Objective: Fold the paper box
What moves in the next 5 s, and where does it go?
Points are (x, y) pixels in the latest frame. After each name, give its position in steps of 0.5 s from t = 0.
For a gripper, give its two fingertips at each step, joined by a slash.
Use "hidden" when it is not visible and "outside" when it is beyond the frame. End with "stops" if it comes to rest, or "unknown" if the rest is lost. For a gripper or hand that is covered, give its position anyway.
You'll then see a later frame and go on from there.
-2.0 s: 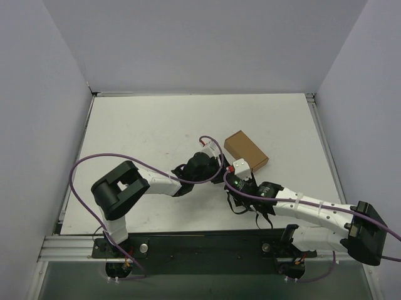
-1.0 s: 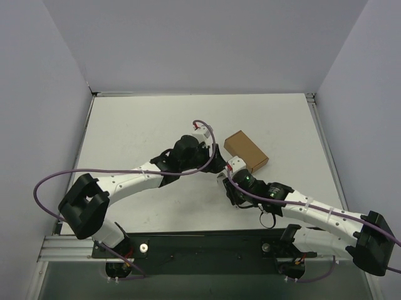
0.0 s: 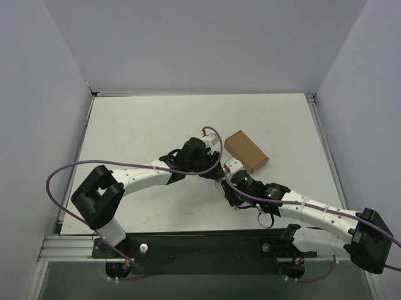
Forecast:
robot's right gripper: (226, 196)/(232, 192) (226, 196)/(232, 192) (225, 195)/(231, 192) (225, 196)/(231, 192) (225, 196)/(231, 192) (228, 196)/(242, 189) (240, 198)/(253, 199) (231, 209)/(241, 212) (231, 205)/(240, 207) (235, 202)/(246, 204) (235, 198)/(243, 197)

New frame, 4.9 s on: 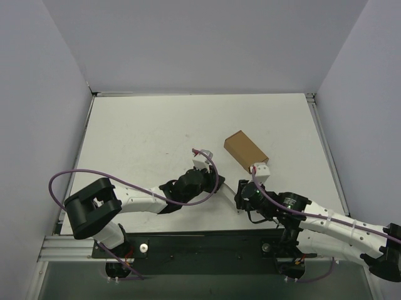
robot's left gripper: (220, 178)/(223, 179) (221, 178)/(224, 178) (221, 178)/(223, 179) (223, 179)/(224, 179) (226, 178)/(227, 178) (230, 179)/(231, 179) stops
robot's right gripper: (235, 198)/(243, 198) (234, 200)/(237, 199) (233, 200)/(236, 200) (235, 201)/(238, 200) (235, 202)/(242, 201) (234, 210)/(249, 206) (242, 215)/(250, 212) (241, 213)/(249, 211) (241, 215)/(247, 212) (236, 211)/(244, 208) (238, 210)/(244, 207)

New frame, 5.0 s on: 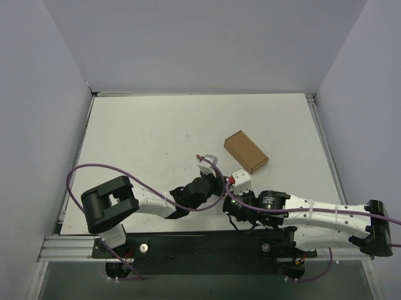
robot's left gripper: (229, 180)/(231, 180) (229, 180)/(230, 180) (229, 180)/(230, 181) (228, 181)/(229, 181) (228, 181)/(229, 181) (226, 183)/(227, 183) (221, 184)/(224, 185) (212, 183)/(223, 186) (218, 185)/(224, 186) (222, 186)/(223, 186) (220, 188)/(221, 188)
robot's right gripper: (238, 210)/(244, 207) (239, 206)/(247, 203) (241, 206)/(244, 205) (243, 206)/(245, 205) (245, 205)/(248, 204) (242, 207)/(245, 206) stops

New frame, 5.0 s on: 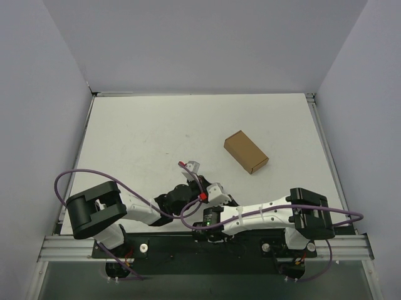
robot's left gripper: (220, 187)/(221, 188) (221, 187)/(222, 187) (223, 187)/(224, 187) (222, 187)/(223, 187) (224, 186)/(225, 186) (226, 185)/(227, 186) (225, 185)/(226, 185) (225, 185)/(226, 185) (227, 184)/(228, 185) (228, 180)/(229, 180) (230, 178)/(231, 178)
robot's right gripper: (240, 209)/(243, 208) (231, 216)/(239, 211) (223, 214)/(239, 206) (223, 206)/(237, 200) (222, 208)/(238, 203) (227, 210)/(243, 203) (227, 209)/(245, 202) (230, 209)/(243, 204) (234, 209)/(244, 205) (233, 205)/(248, 201) (229, 205)/(249, 202)

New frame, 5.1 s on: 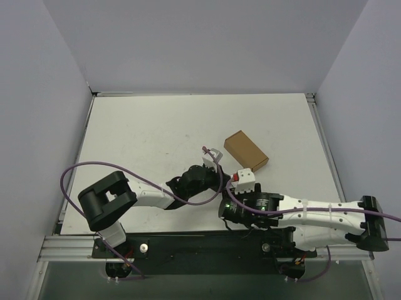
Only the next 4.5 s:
robot's left gripper: (230, 178)/(231, 178) (228, 181)/(229, 181) (228, 181)/(229, 181) (228, 181)/(229, 181) (229, 180)/(230, 180) (229, 181)/(229, 181) (227, 180)/(231, 182) (227, 181)/(231, 182) (193, 183)/(207, 186) (156, 165)/(175, 165)
robot's right gripper: (229, 205)/(249, 202) (235, 200)/(243, 201) (235, 200)/(239, 201) (234, 202)/(237, 202) (231, 201)/(234, 201) (230, 202)/(233, 202) (229, 202)/(232, 202) (229, 202)/(232, 202) (221, 201)/(227, 200) (231, 186)/(251, 186)

